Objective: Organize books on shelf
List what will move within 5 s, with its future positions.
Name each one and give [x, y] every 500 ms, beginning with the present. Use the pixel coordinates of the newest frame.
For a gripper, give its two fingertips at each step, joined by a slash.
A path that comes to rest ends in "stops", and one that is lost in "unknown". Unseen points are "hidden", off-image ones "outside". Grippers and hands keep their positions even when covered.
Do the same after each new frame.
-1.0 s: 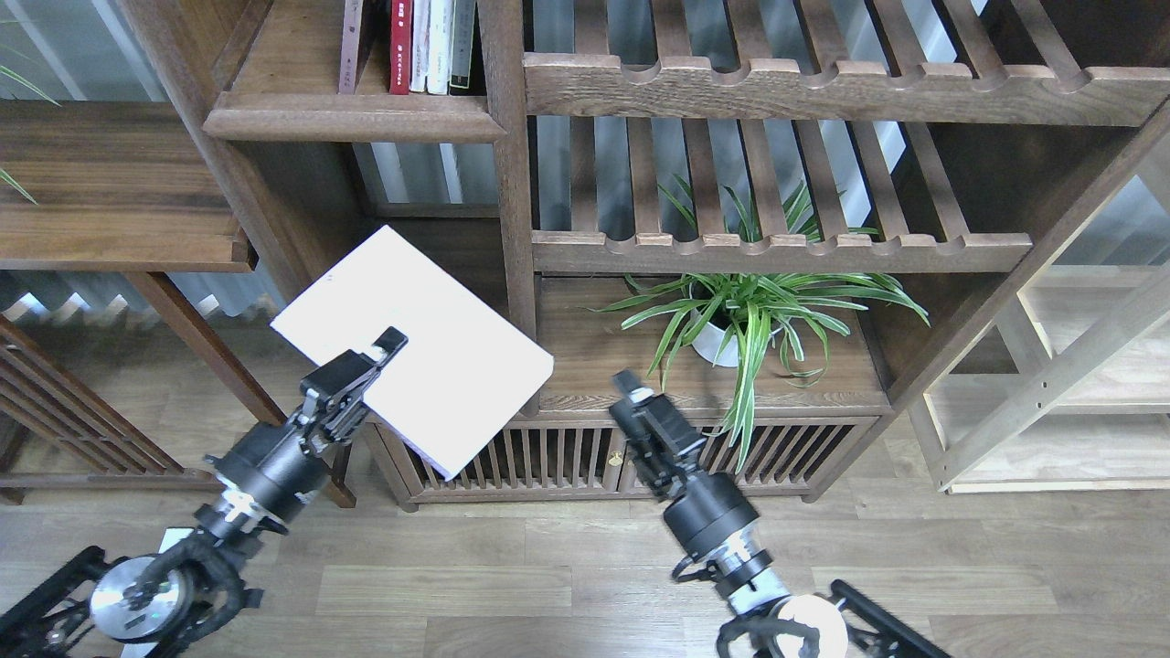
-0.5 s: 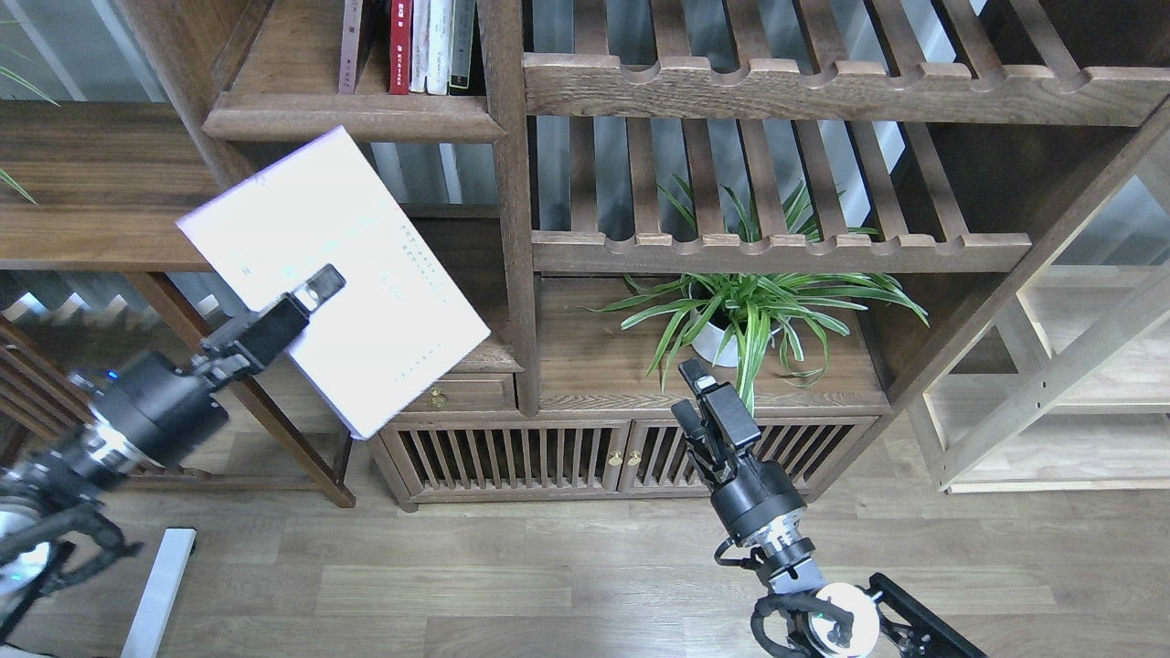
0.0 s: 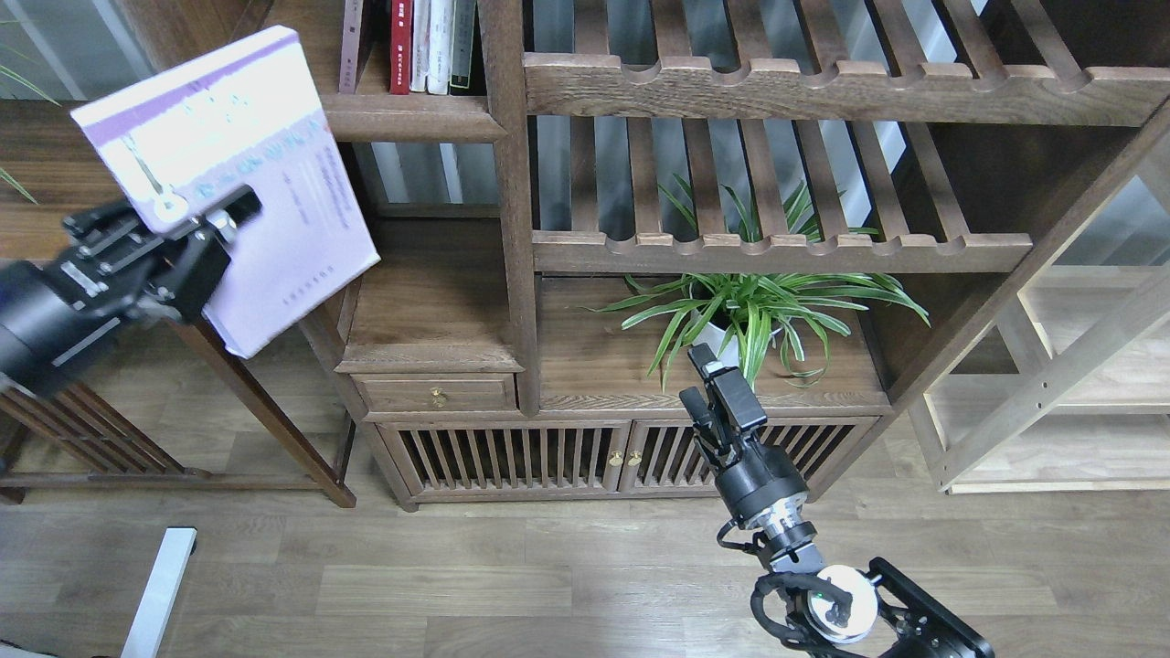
white and lavender book: [229, 188] [168, 77] [151, 36] [130, 16] [195, 10] [238, 6] [277, 2] [271, 2] [296, 13] [308, 31] [314, 38]
robot's left gripper: [257, 191]/[258, 193] [159, 14]/[160, 16] outside outside outside outside outside outside outside outside outside
robot's right gripper: [724, 360]/[654, 387] [716, 354]/[646, 380] [714, 354]/[644, 380] [702, 354]/[632, 381] [707, 356]/[637, 382] [712, 358]/[642, 383] [716, 374]/[646, 397] [720, 396]/[650, 418] [735, 410]/[665, 429] [746, 431]/[676, 446] [750, 460]/[680, 474]

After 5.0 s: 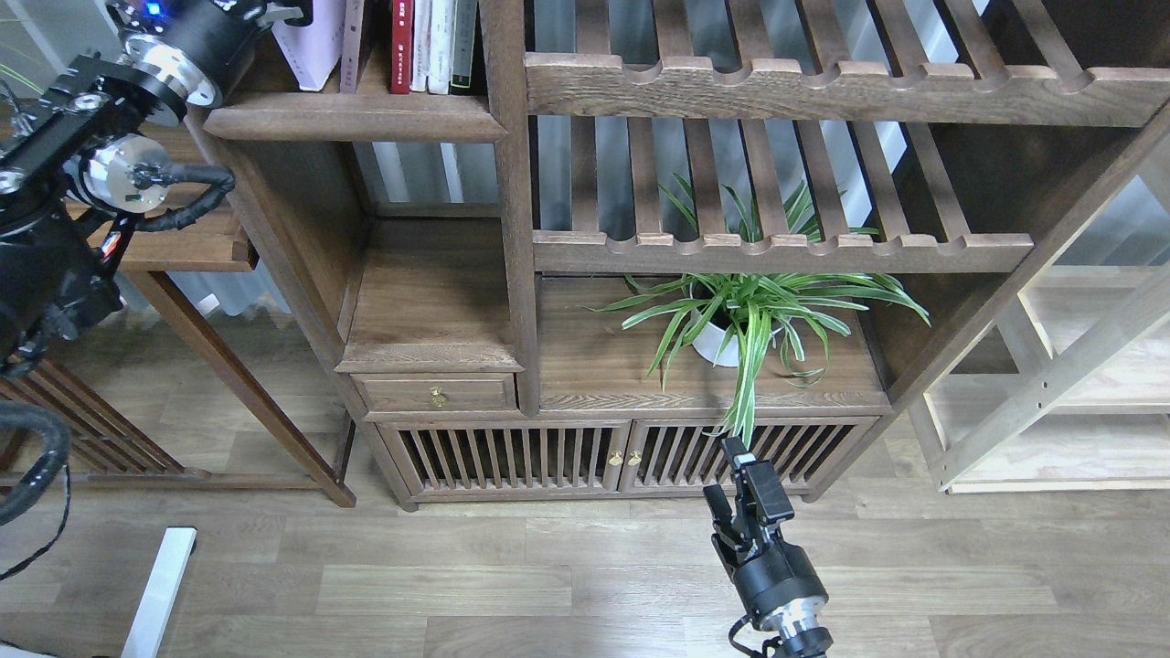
white and lavender book: [314, 38] [320, 40] [329, 44] [337, 44] stops
thin mauve book: [353, 44] [353, 44] [360, 44] [378, 44] stops
robot's left gripper: outside outside outside outside outside outside outside outside outside [322, 10]/[418, 89] [407, 217]/[476, 281]
robot's right gripper: [750, 462]/[681, 476] [765, 483]/[695, 495] [785, 504]/[715, 517] [786, 511]/[716, 523] [774, 525]/[705, 538] [771, 525]/[701, 539] [770, 518]/[701, 532] [784, 456]/[713, 473] [809, 351]/[734, 371] [807, 292]/[729, 312] [754, 297]/[678, 318]

